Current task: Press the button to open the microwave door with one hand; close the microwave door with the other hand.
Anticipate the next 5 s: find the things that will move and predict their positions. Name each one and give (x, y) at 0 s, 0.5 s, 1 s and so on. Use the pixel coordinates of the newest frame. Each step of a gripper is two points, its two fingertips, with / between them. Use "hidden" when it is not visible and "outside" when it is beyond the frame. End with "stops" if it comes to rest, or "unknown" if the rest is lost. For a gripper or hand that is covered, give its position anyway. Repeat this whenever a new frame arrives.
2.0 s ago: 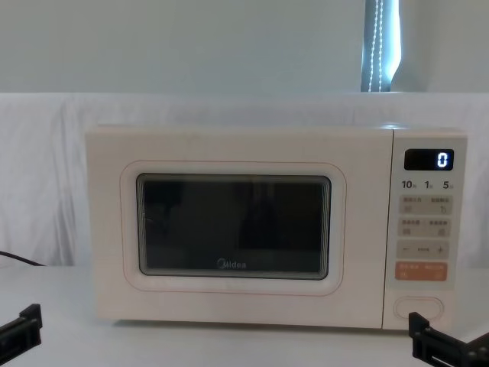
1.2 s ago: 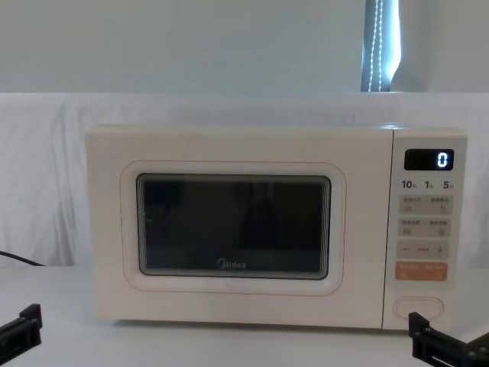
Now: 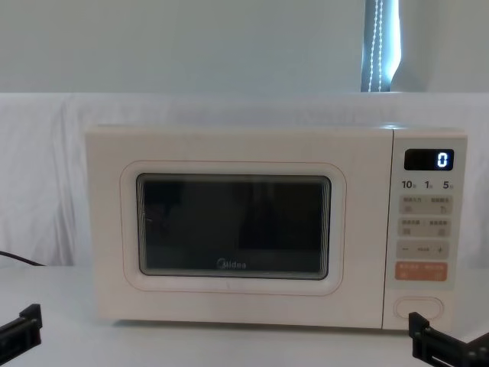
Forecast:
right gripper: (414, 322)/(487, 305) (418, 320)/(487, 307) (436, 317)/(473, 310) (451, 317)/(463, 313) (455, 317)/(461, 314) (449, 303)/(455, 301) (440, 295)/(447, 293) (432, 301)/(438, 299) (424, 306)/(430, 304) (418, 306)/(424, 304) (413, 310)/(419, 308)

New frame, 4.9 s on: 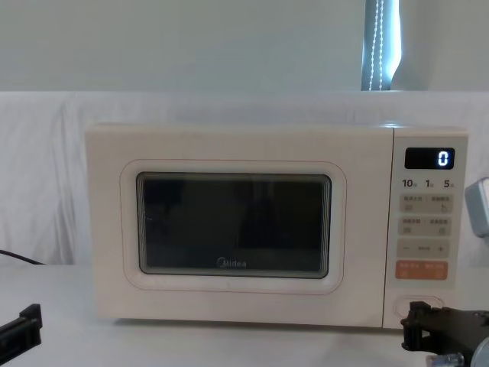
cream microwave door: (239, 226) (239, 226) (239, 226) (239, 226) (239, 226) (239, 226) (239, 226) (241, 226) (242, 226) (242, 226) (224, 229)
right gripper: (413, 310)/(419, 309) (412, 308)/(418, 307) (413, 304)/(419, 303) (421, 304)/(428, 302) (422, 308)/(428, 307) (417, 310)/(423, 308) (417, 309)/(423, 307) stops

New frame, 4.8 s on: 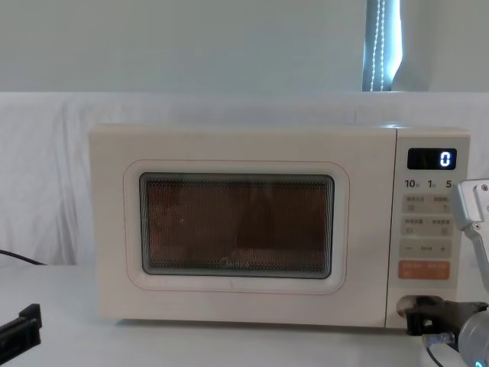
cream microwave door: (241, 226) (197, 235) (153, 244) (109, 254) stops
right gripper: (419, 305)/(425, 304) (416, 305)/(423, 304) (414, 306)/(420, 304) (412, 306)/(418, 304) (414, 304)/(420, 303) (440, 304)/(446, 302) (468, 305)/(474, 303) (483, 307)/(487, 306) stops

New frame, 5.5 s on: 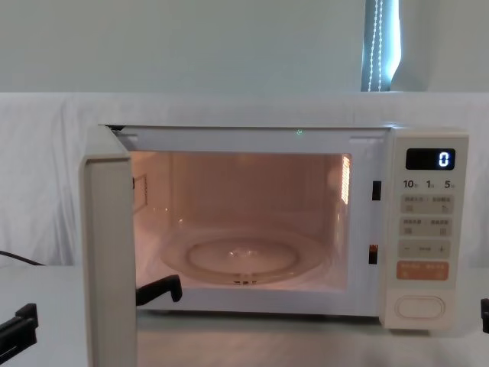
cream microwave door: (109, 254) (109, 254) (109, 254) (109, 254) (113, 254) (123, 255) (147, 255) (191, 253) (224, 250) (238, 243) (242, 237)
left gripper: (32, 314)/(0, 310) (13, 315)/(0, 312) (1, 316)/(0, 314) outside outside outside (118, 178)/(114, 175) (173, 166)/(169, 164) (216, 161)/(212, 159) (239, 165)/(235, 162) (253, 166)/(249, 163)

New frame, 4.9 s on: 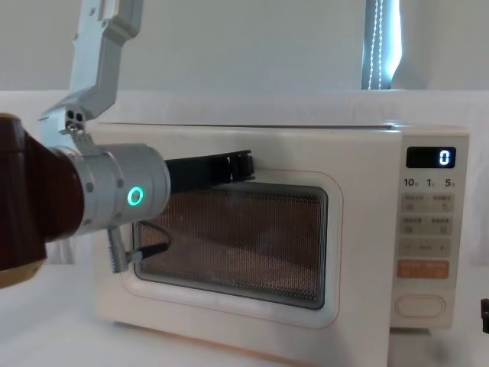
cream microwave door: (241, 238) (242, 234) (242, 230) (243, 227) (243, 226) (238, 225) stops
left gripper: (251, 166)/(248, 164) (259, 164)/(255, 162) (265, 162)/(262, 160) (271, 159)/(267, 157) (274, 158)/(270, 156) (270, 154)/(266, 153) (261, 151)/(257, 149) (240, 144)/(236, 142) (185, 161)/(181, 159) (123, 197)/(120, 195) (70, 229)/(66, 227)

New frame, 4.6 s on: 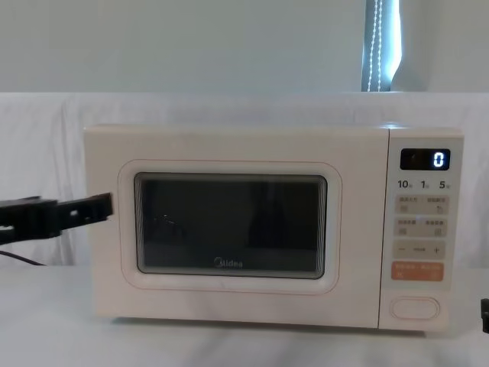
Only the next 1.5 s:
left gripper: (111, 205)/(107, 203) (60, 235)/(55, 233) (29, 255)/(24, 253) (29, 256)/(25, 253)

